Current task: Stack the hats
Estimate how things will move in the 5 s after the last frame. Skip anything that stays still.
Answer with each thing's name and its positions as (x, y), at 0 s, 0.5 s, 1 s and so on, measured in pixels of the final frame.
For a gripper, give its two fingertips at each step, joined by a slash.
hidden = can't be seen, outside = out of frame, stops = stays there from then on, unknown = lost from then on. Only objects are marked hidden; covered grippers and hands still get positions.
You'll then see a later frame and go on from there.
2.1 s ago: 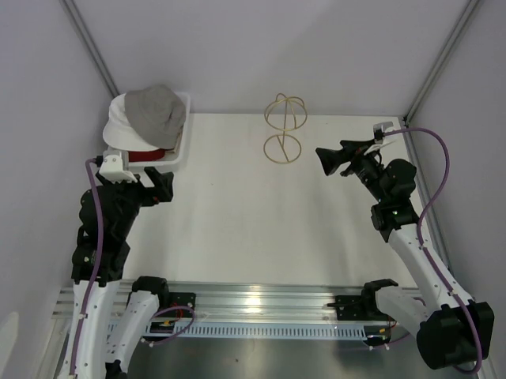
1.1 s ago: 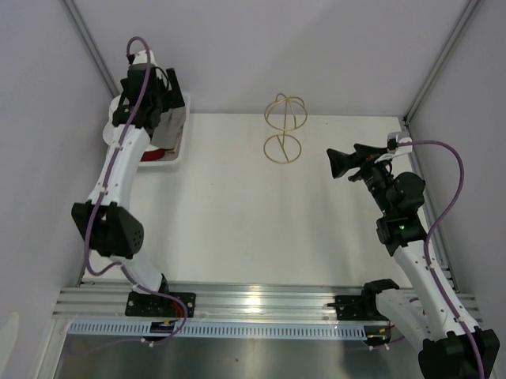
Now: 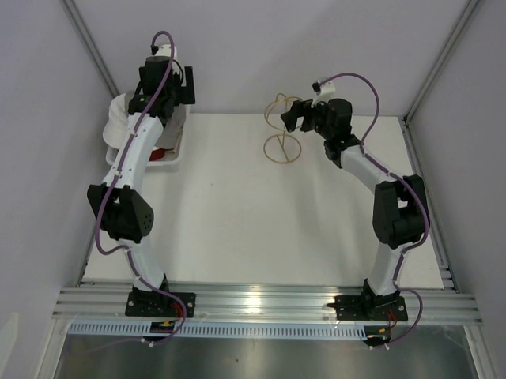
gold wire hat stand: (285, 128) (283, 129) (272, 161) (266, 203) stops
gray bucket hat: (156, 117) (156, 117) (156, 117) (156, 117) (156, 117) (156, 117) (156, 117) (166, 103) (192, 87) (251, 142) (262, 187)
robot's left gripper: (159, 94)/(188, 93) (154, 88)/(185, 87) (146, 84)/(178, 82) (147, 90)/(178, 90) (151, 95)/(180, 94) (158, 107)/(185, 106) (155, 107)/(174, 107) (166, 106)/(166, 106) (188, 64)/(188, 64) (238, 127)/(238, 127) (253, 171)/(253, 171)
robot's right gripper: (282, 116)/(303, 110) (287, 110)/(287, 110) (273, 146)/(273, 146) (271, 188)/(271, 188) (280, 199)/(295, 186) (309, 176)/(335, 166) (318, 166)/(346, 164) (328, 159)/(357, 162) (330, 143)/(356, 148) (335, 142)/(360, 146) (327, 149)/(348, 153)

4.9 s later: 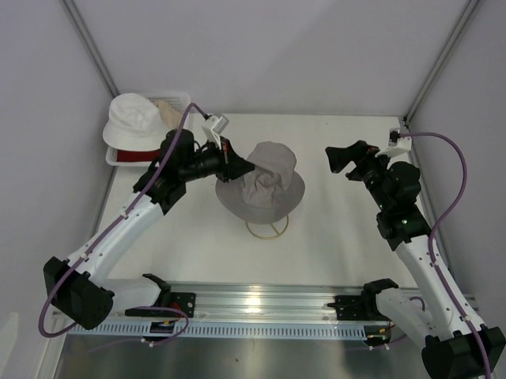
gray bucket hat: (261, 185) (272, 200) (273, 202) (272, 202) (270, 205) stops
robot's left gripper: (254, 166)/(254, 166) (241, 188)/(251, 192) (213, 172)/(235, 177) (209, 178)/(233, 179) (189, 174)/(216, 170) (179, 170)/(204, 162) (171, 159)/(196, 149) (138, 121)/(163, 106) (125, 115)/(150, 106) (139, 121)/(146, 119) (147, 116)/(147, 116)
robot's right gripper: (329, 147)/(351, 152) (315, 165)/(335, 169) (311, 183)/(326, 195) (305, 192)/(309, 197) (302, 209)/(302, 209) (299, 209)/(299, 209) (294, 208)/(300, 208) (332, 183)/(353, 190) (331, 182)/(353, 190) (329, 181)/(350, 188) (328, 179)/(349, 186)

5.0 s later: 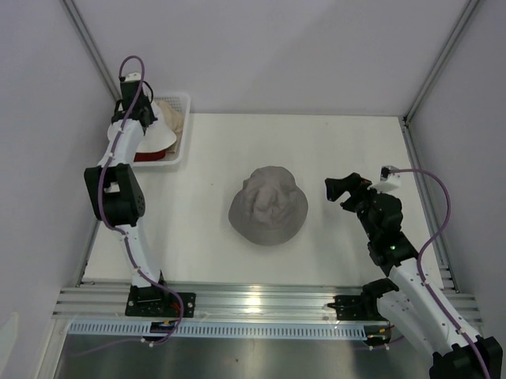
white bucket hat: (142, 126) (192, 92) (254, 148) (268, 184) (269, 195) (270, 197) (268, 197) (269, 200) stops
robot's left gripper: (146, 118)/(146, 118) (183, 79)/(183, 79) (244, 129)/(244, 129) (257, 163)/(257, 163) (255, 183)/(256, 184) (215, 176)/(239, 176) (211, 192)/(222, 180) (224, 189)/(232, 177) (227, 196)/(234, 183) (230, 202)/(237, 188) (229, 207)/(234, 195)
robot's right gripper: (328, 179)/(349, 186) (331, 167)/(352, 173) (334, 168)/(354, 174) (329, 170)/(348, 177) (316, 172)/(333, 179) (303, 183)/(317, 190) (297, 178)/(306, 184) (300, 180)/(300, 180) (304, 189)/(304, 189) stops

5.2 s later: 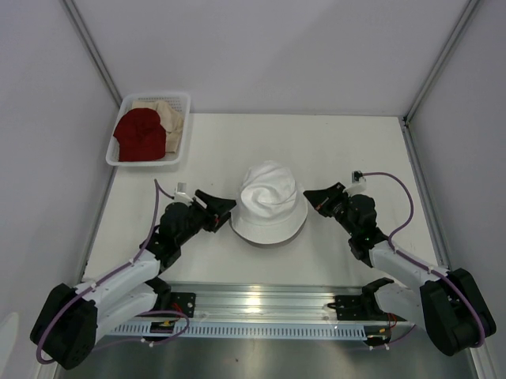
dark red bucket hat: (140, 136) (140, 136) (140, 136) (140, 136) (140, 136) (140, 136) (140, 136) (140, 136) (147, 121) (188, 112) (252, 140)
robot's left gripper: (232, 212)/(236, 201) (234, 212)/(236, 208) (235, 212)/(235, 212) (237, 216)/(237, 216) (208, 207)/(230, 198) (145, 135)/(169, 117) (142, 113)/(168, 109) (144, 122)/(166, 125) (146, 121)/(146, 121) (170, 69)/(170, 69) (255, 135)/(255, 135)
robot's right gripper: (306, 191)/(306, 191) (305, 192)/(305, 192) (303, 195)/(303, 195) (302, 203)/(302, 203) (304, 199)/(322, 205) (336, 166)/(356, 178) (330, 167)/(349, 179) (324, 165)/(342, 179) (319, 164)/(336, 177) (321, 151)/(336, 160) (335, 152)/(347, 159)

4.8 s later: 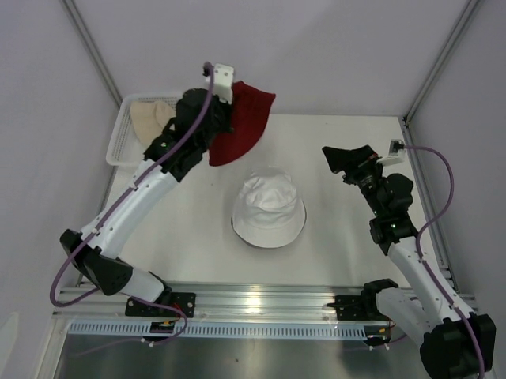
dark red bucket hat: (238, 122) (274, 166) (274, 182) (274, 194) (272, 195) (270, 197) (273, 199) (270, 203) stops
robot's left gripper: (229, 106)/(229, 106) (270, 149)/(270, 149) (271, 169)/(271, 169) (278, 186)/(278, 186) (274, 189)/(274, 189) (272, 190)/(272, 190) (269, 189)/(274, 190) (214, 187)/(235, 184) (223, 203)/(232, 196) (240, 195)/(241, 194) (240, 203)/(240, 203)
robot's right gripper: (325, 147)/(338, 155) (333, 157)/(345, 166) (316, 171)/(324, 179) (304, 179)/(309, 184) (301, 185)/(305, 191) (301, 190)/(304, 197) (303, 197)/(303, 197) (302, 211)/(302, 211) stops

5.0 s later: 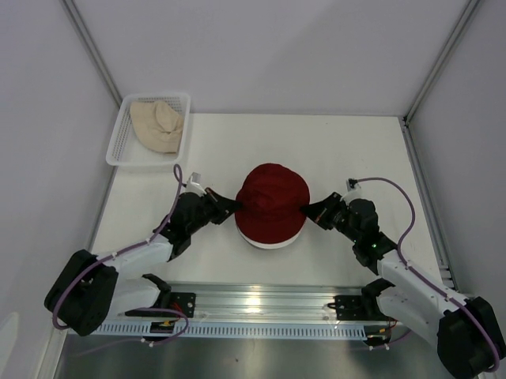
beige bucket hat: (157, 126) (157, 126) (157, 126) (157, 126) (157, 126) (157, 126) (157, 126) (158, 126) (157, 128) (163, 85) (215, 85)
robot's left gripper: (241, 204)/(241, 204) (239, 208)/(239, 208) (217, 210)/(228, 206) (165, 156)/(186, 142) (143, 117)/(165, 104) (153, 125)/(167, 109) (162, 131)/(168, 113) (167, 129)/(168, 125) (166, 129)/(166, 129) (155, 77)/(155, 77) (238, 85)/(238, 85)
robot's right gripper: (302, 207)/(302, 207) (300, 206)/(300, 206) (311, 200)/(324, 206) (319, 174)/(327, 176) (307, 182)/(314, 183) (313, 169)/(321, 171) (309, 167)/(316, 169) (307, 165)/(314, 167) (304, 162)/(311, 164) (314, 150)/(324, 152) (318, 149)/(332, 155)

